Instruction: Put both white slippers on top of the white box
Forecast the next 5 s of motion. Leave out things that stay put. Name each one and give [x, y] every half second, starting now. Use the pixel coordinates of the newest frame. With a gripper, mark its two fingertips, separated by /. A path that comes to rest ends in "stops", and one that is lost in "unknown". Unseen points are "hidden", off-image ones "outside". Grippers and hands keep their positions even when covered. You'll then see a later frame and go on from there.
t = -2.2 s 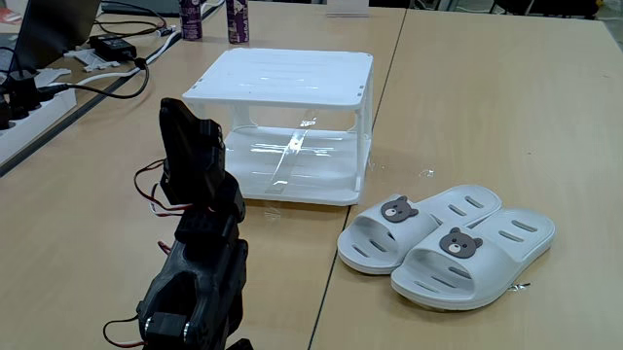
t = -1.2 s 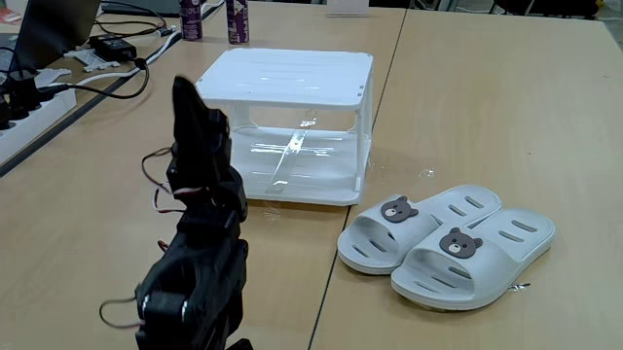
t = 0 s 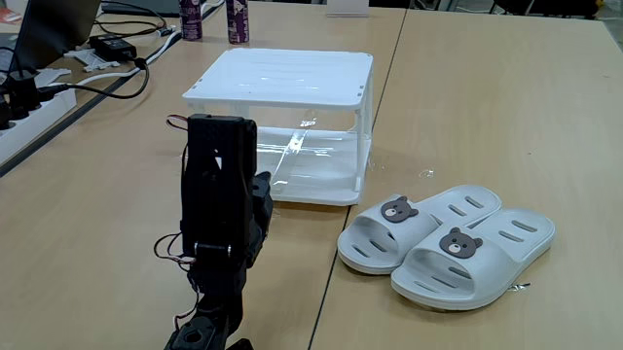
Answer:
white slipper with bear face: [420, 228] [420, 228] [420, 228] [420, 228] [422, 227] [423, 222] [425, 225] [428, 216] [444, 167] [460, 90] [460, 40]
gripper: [269, 176]/[269, 176] [291, 213]/[291, 213] [349, 242]/[349, 242] [368, 216]/[365, 227] [381, 191]/[378, 204] [382, 205]/[377, 224] [415, 190]/[411, 209] [420, 192]/[419, 194] [444, 139]/[444, 140] [454, 48]/[453, 49] outside

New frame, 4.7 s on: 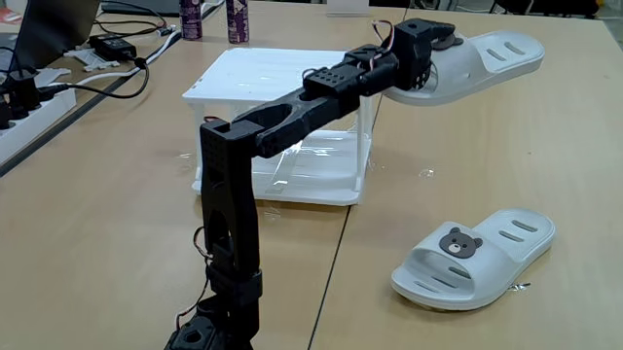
white slipper with bear face: [461, 67] [458, 21] [293, 10] [267, 24] [242, 39] [233, 53] [235, 63] stops
gripper: [455, 30]/[455, 31] outside outside outside [233, 1]/[233, 1] [242, 22]/[240, 36] [243, 30]/[238, 56] [241, 32]/[236, 59] outside/[235, 16] outside [305, 167]/[305, 167]

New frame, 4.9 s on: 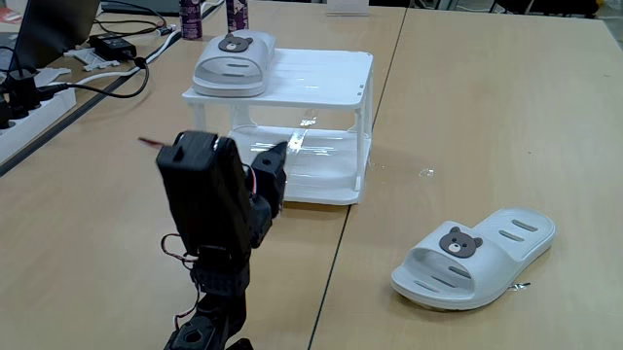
white slipper with bear face: [473, 259] [473, 259] [473, 258] [473, 258] [477, 256] [476, 172] [475, 88] [465, 17] [369, 15] [316, 38] [313, 48]
gripper: [287, 144]/[287, 144] [382, 233]/[382, 233] [413, 248]/[407, 264] [443, 228]/[437, 245] [478, 228]/[471, 244] [484, 221]/[484, 222] [509, 104]/[509, 104] outside outside [303, 0]/[303, 1] [309, 9]/[309, 10]

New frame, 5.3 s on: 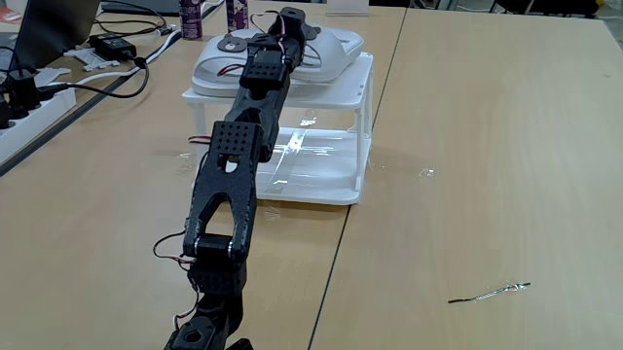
white slipper with bear face: [311, 53] [315, 59] [317, 63] [316, 67] stops
gripper: [302, 16]/[302, 16] [303, 21]/[303, 21] [306, 29]/[305, 29] [305, 41]/[300, 61] [302, 38]/[297, 59] [300, 30]/[293, 61] [288, 22]/[281, 55] [266, 8]/[261, 44] outside [188, 72]/[188, 72] [178, 107]/[178, 107]

